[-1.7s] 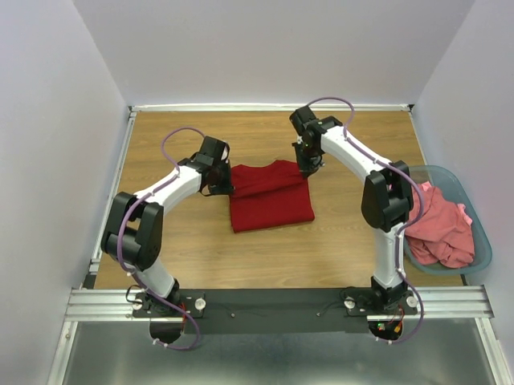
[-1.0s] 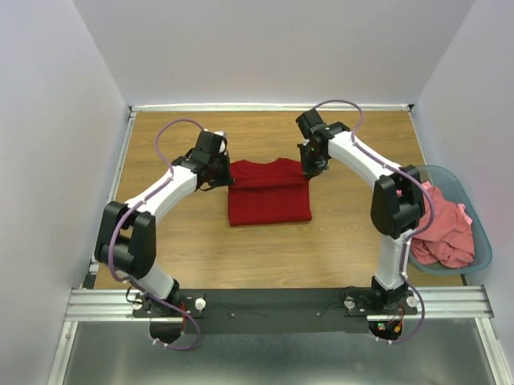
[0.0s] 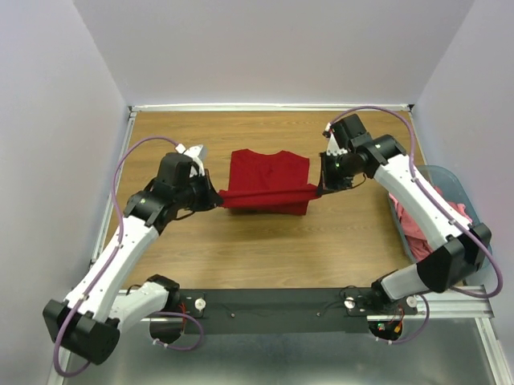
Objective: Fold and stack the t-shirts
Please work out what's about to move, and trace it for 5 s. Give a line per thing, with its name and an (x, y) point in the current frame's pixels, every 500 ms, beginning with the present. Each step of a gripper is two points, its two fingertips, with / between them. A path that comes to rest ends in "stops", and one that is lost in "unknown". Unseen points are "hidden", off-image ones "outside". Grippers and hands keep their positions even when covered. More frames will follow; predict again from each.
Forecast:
red t-shirt: (269, 183) (270, 187) (270, 192) (271, 195) (272, 193) (269, 190) (268, 189) (264, 189) (262, 189) stops
robot's left gripper: (221, 200)/(221, 200) (223, 206)/(223, 206) (219, 212)/(219, 212) (230, 188)/(230, 188) (234, 183)/(234, 183) (230, 178)/(230, 178) (230, 181)/(230, 181) (227, 184)/(227, 184) (202, 193)/(222, 182) (223, 201)/(231, 199) (231, 182)/(235, 181)
robot's right gripper: (319, 193)/(319, 193) (322, 193)/(322, 193) (320, 199)/(320, 199) (320, 184)/(320, 184) (316, 174)/(316, 174) (313, 167)/(313, 167) (307, 166)/(307, 166) (302, 163)/(302, 163) (297, 155)/(311, 153) (289, 180)/(293, 180) (277, 173)/(279, 173)

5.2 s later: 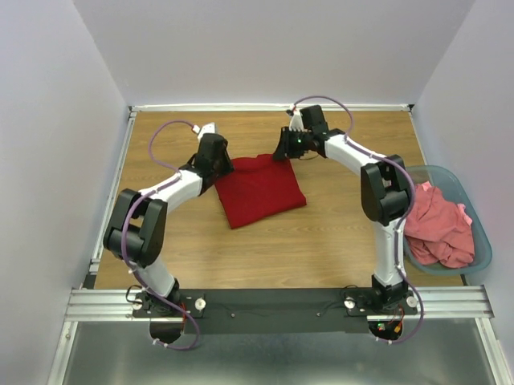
red t-shirt: (259, 189) (259, 189) (260, 188) (263, 184) (268, 180) (268, 181) (266, 184) stops
robot's left gripper: (225, 165)/(230, 163) (212, 156)/(229, 150) (230, 177)/(231, 177) (228, 168)/(229, 167) (237, 158)/(244, 156) (244, 194)/(244, 194) (236, 202)/(237, 202) (244, 176)/(246, 176) (244, 185)/(245, 185) stops
robot's right gripper: (273, 157)/(276, 157) (268, 153)/(275, 154) (261, 157)/(263, 158) (277, 159)/(279, 161) (282, 152)/(285, 155) (291, 200)/(291, 200) (296, 178)/(299, 180) (289, 151)/(296, 152) (285, 155)/(291, 156) (288, 157)/(288, 157) (291, 155)/(293, 155)

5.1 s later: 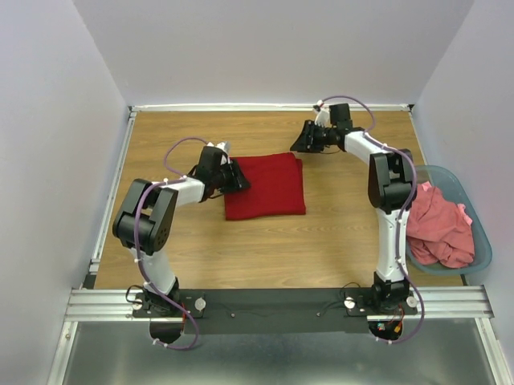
red t-shirt: (263, 185) (262, 186) (262, 186) (260, 186) (258, 186) (259, 185) (308, 171) (356, 157) (395, 146) stops
robot's left gripper: (240, 186)/(249, 184) (235, 156)/(235, 156) (234, 166)/(236, 165) (202, 143)/(224, 136) (181, 173)/(205, 167) (180, 174)/(205, 168) (180, 177)/(204, 171) (179, 184)/(203, 178) (178, 185)/(203, 179) (167, 165)/(196, 161) (136, 182)/(166, 172)
robot's right gripper: (291, 149)/(297, 151) (280, 142)/(284, 143) (281, 160)/(283, 162) (292, 149)/(306, 153) (287, 183)/(300, 184) (292, 179)/(292, 179) (378, 155)/(378, 155) (415, 137)/(415, 137) (415, 130)/(433, 123) (415, 85)/(448, 90) (448, 152)/(484, 169)

